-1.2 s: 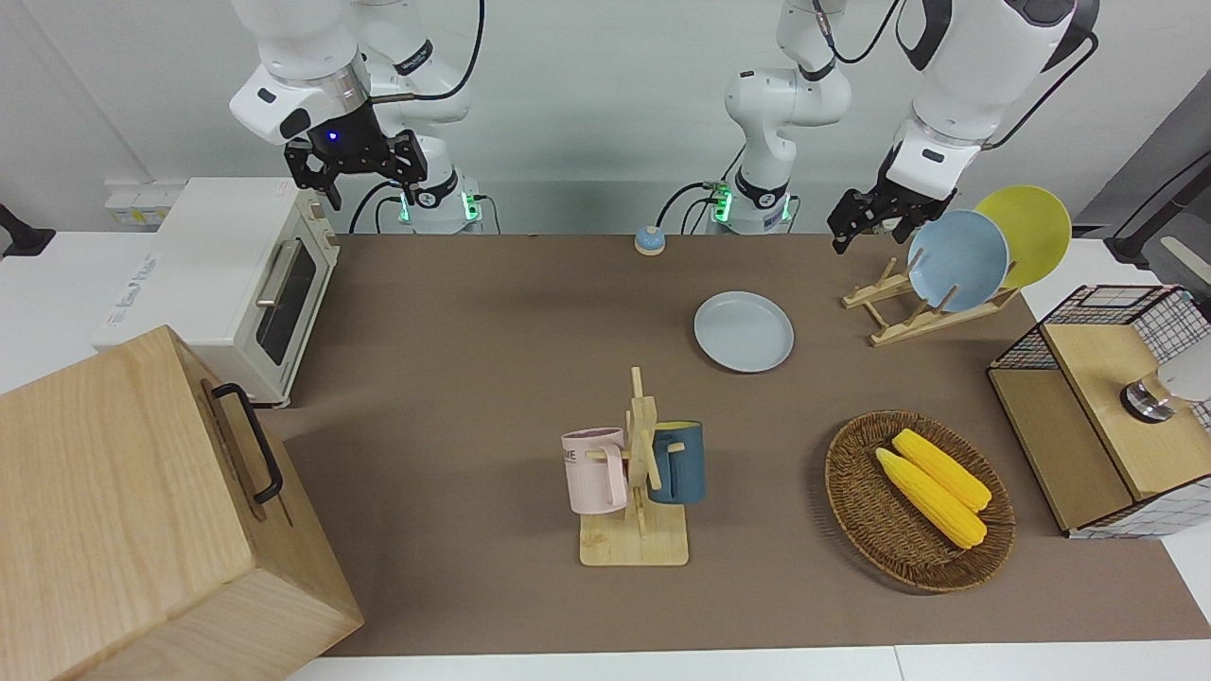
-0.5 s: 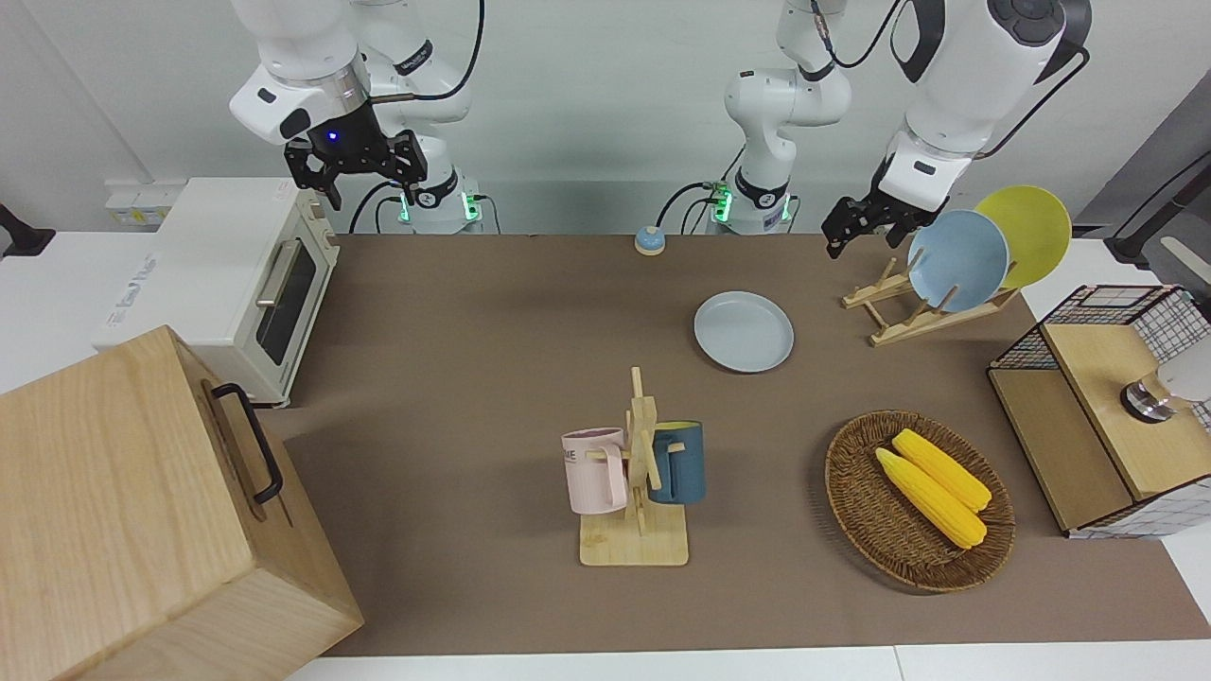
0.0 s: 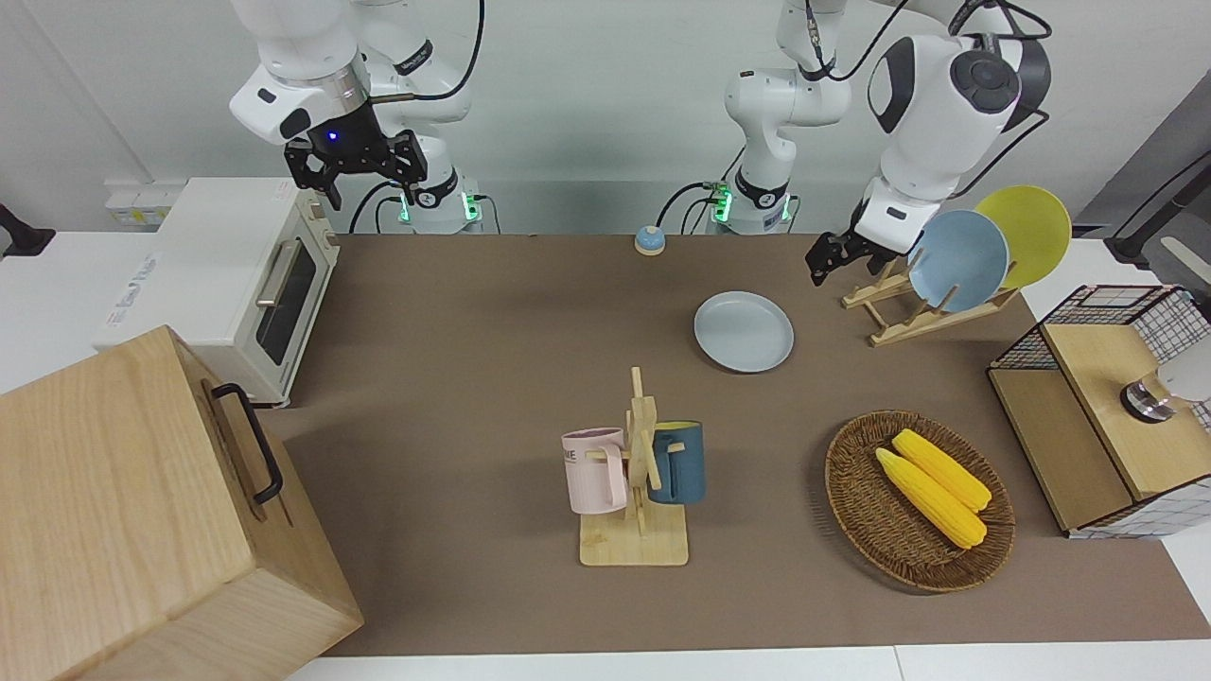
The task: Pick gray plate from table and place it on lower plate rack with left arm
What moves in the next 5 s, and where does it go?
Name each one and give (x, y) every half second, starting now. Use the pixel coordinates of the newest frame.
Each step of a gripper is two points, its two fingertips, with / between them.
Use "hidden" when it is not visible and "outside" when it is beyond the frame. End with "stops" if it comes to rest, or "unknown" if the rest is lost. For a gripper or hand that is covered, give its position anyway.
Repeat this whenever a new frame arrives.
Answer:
gray plate: (744, 331) (744, 331) (744, 331) (744, 331) (744, 331) (744, 331) (744, 332) (747, 337) (764, 341) (816, 316) (875, 283)
robot's left gripper: (818, 280)/(870, 270) (798, 298)/(846, 288) (783, 307)/(827, 297) (772, 312)/(813, 302) (767, 320)/(806, 310) (773, 324)/(795, 318) (780, 322)/(784, 321) (786, 326)/(788, 325) (807, 323)/(808, 323) (862, 289)/(864, 289) (926, 247)/(927, 246)

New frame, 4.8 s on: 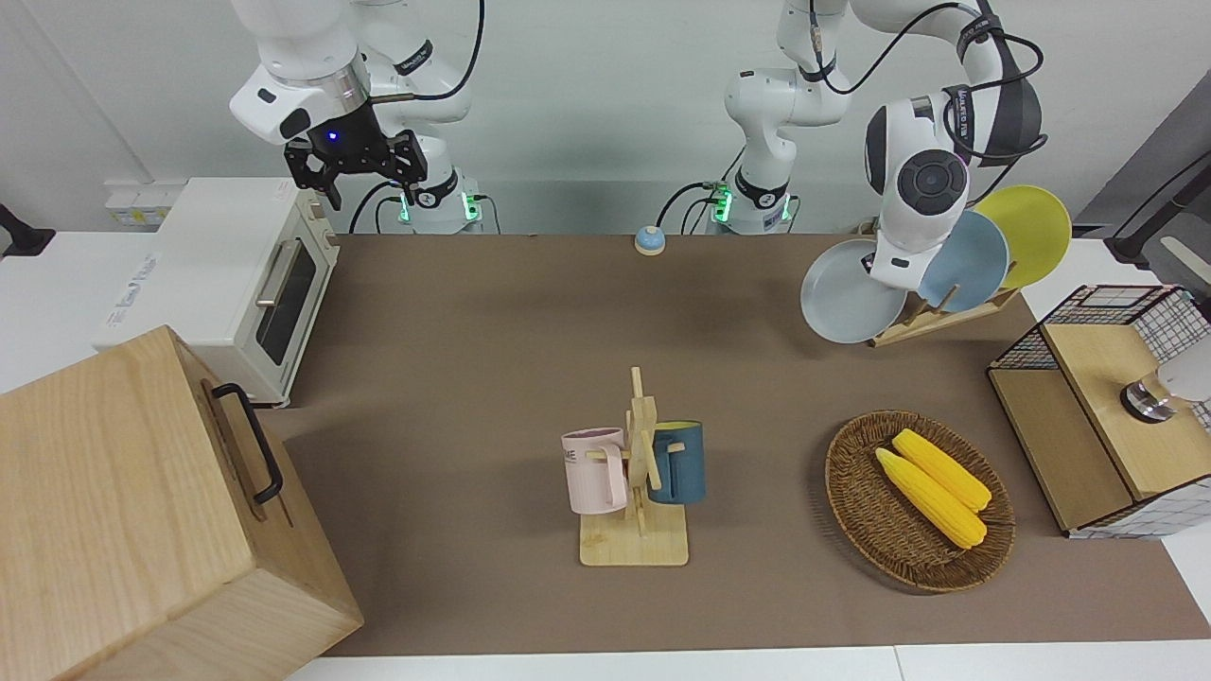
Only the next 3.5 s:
gray plate: (853, 291) (908, 270) (916, 272) (911, 282) (901, 286) stops
robot's left gripper: (900, 261)/(902, 260) (950, 229)/(952, 228) (950, 226)/(952, 224) (938, 240)/(939, 239) (915, 256)/(935, 233) (886, 266)/(923, 232) (850, 267)/(897, 233) (834, 252)/(884, 225)

